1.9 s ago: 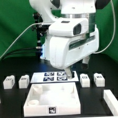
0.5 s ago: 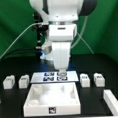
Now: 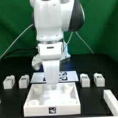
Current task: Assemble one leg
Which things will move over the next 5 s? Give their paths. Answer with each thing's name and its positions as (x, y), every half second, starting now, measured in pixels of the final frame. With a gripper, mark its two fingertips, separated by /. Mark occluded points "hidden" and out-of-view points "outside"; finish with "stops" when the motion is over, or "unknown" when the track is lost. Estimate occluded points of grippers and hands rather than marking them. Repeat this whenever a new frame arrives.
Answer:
white square tabletop: (53, 98) (53, 98) (53, 100) (53, 101) (64, 103) (74, 105) (82, 106) (84, 106) stops
gripper: (54, 87)/(53, 79) (55, 95)/(54, 86) (54, 92)/(54, 89) (54, 91)/(54, 90) (55, 91)/(55, 90) (76, 94)/(75, 93) (78, 95)/(78, 94) (81, 95)/(80, 94) (81, 98)/(79, 92) (81, 100)/(79, 91) (79, 97)/(79, 88)

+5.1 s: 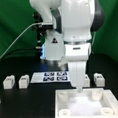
white table leg with tags: (99, 80) (99, 80) (99, 80) (99, 80) (99, 80) (99, 80) (99, 80) (100, 80) (100, 79) (99, 79) (98, 68)
gripper: (79, 94)/(80, 85) (92, 79)/(102, 73) (95, 77)/(112, 74) (97, 76)/(114, 73) (95, 75)/(112, 73) (95, 76)/(112, 75) (94, 80)/(110, 79) (97, 80)/(107, 79) (98, 80)/(105, 79) (98, 78)/(105, 77) (92, 53)/(101, 51)

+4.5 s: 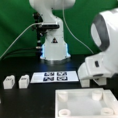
white table leg with tags: (99, 79) (98, 68) (96, 57) (98, 67) (100, 77) (102, 86) (106, 91) (109, 94) (108, 96) (108, 98) (108, 99)
gripper: (98, 78)/(105, 77) (92, 53)/(101, 51) (92, 52)/(101, 51) (81, 58)/(92, 57) (83, 67)/(93, 66) (95, 82)/(105, 80) (105, 85)/(115, 83) (103, 86)/(113, 84) (102, 88)/(112, 86) (101, 91)/(111, 89) (102, 91)/(112, 89)

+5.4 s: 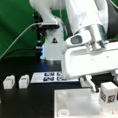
white table leg with tags: (108, 98) (108, 98) (108, 98) (109, 98) (109, 98) (109, 98) (109, 98) (108, 98) (105, 98) (105, 98) (108, 96)
gripper: (99, 92)/(114, 88) (96, 93)/(117, 88) (95, 93)/(117, 88) (103, 88)/outside (102, 91)/outside (97, 95)/outside (103, 93)/(116, 87) (103, 93)/(114, 89) (98, 93)/(109, 93) (101, 91)/(109, 93) (114, 91)/(117, 95)

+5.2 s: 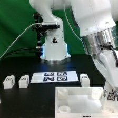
white square tabletop: (84, 103) (84, 104) (84, 105) (84, 105) (84, 105) (84, 105) stops
white table leg with tags: (110, 96) (107, 96) (105, 96) (105, 96) (106, 97) (107, 97) (107, 98) (108, 98) (109, 99) (110, 99) (110, 99)
gripper: (114, 91)/(117, 95) (107, 89)/outside (97, 91)/outside (94, 93)/outside (100, 91)/(113, 91) (101, 92)/(108, 95) (103, 91)/(106, 95) (101, 89)/(110, 97) (97, 90)/outside (95, 94)/outside (97, 96)/(117, 92)

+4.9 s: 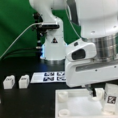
white table leg with tags: (111, 99) (107, 99) (108, 98) (108, 98) (108, 99) (108, 99) (108, 99) (108, 99) stops
gripper: (95, 96)/outside (101, 94)/(112, 94) (108, 93)/(116, 96) (112, 93)/(117, 98) (100, 91)/outside (97, 94)/outside (96, 96)/(117, 93) (100, 95)/(112, 94) (99, 93)/(106, 97) (105, 91)/(108, 96) (99, 92)/(117, 100)

